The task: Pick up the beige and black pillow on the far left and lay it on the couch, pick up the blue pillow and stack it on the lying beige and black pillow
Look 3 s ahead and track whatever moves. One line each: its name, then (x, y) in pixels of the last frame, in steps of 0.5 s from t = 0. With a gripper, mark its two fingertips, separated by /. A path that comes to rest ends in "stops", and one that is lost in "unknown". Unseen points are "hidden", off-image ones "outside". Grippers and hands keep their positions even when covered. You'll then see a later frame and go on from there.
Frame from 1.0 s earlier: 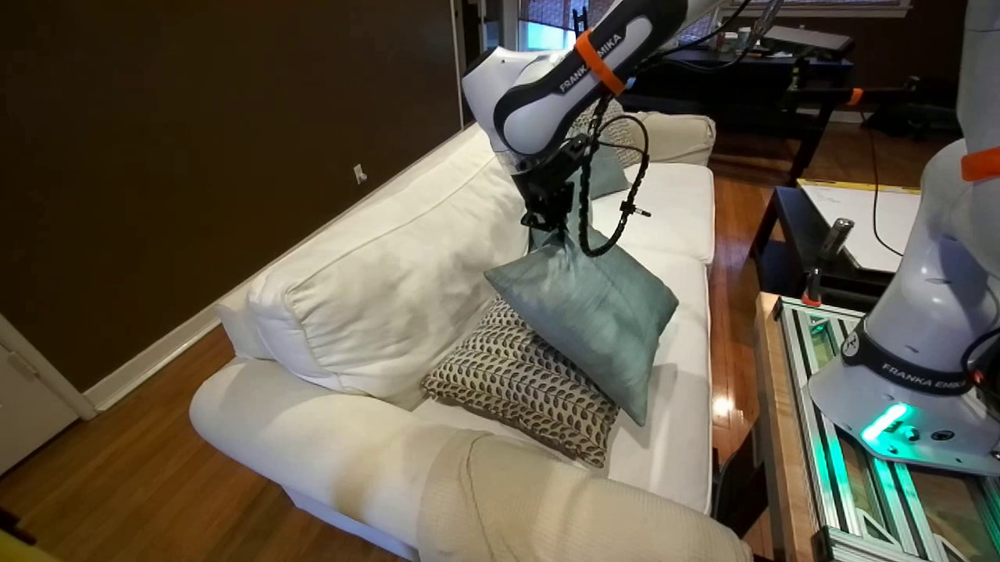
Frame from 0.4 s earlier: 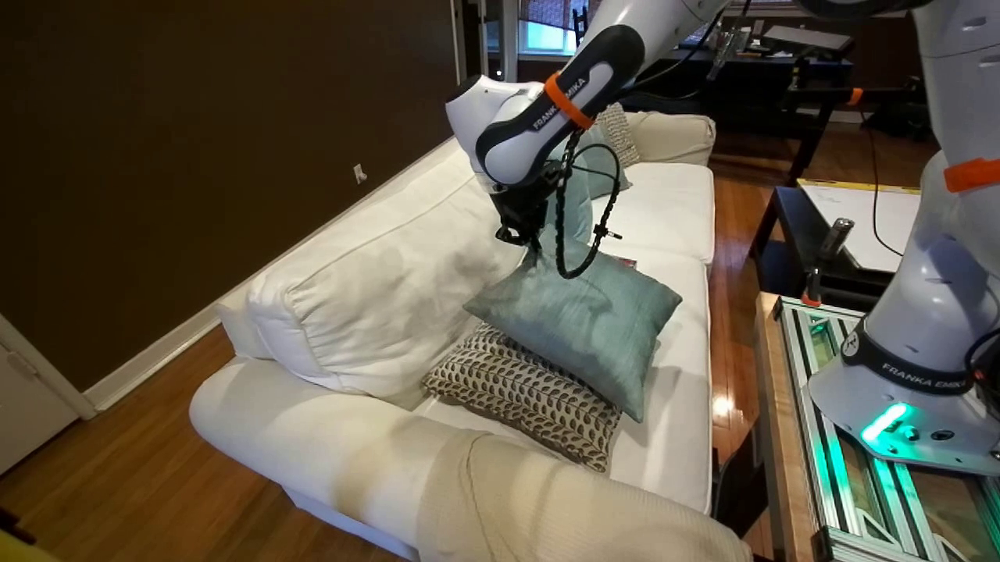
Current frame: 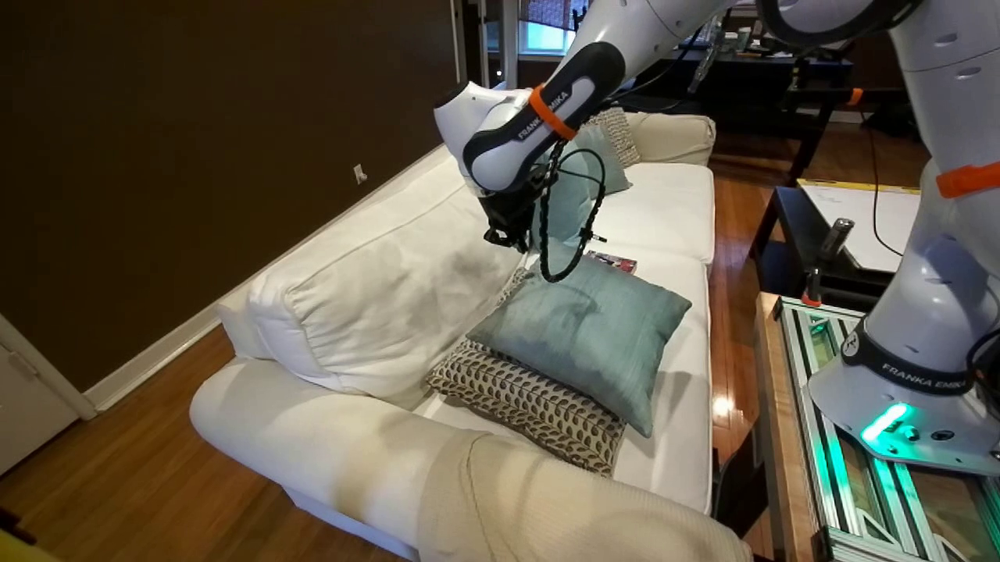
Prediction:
gripper: (525, 248)/(523, 250) (523, 232)/(509, 246) (535, 203)/(508, 227) (576, 198)/(549, 221) (597, 192)/(571, 215) (612, 189)/(585, 211) (614, 189)/(586, 211)

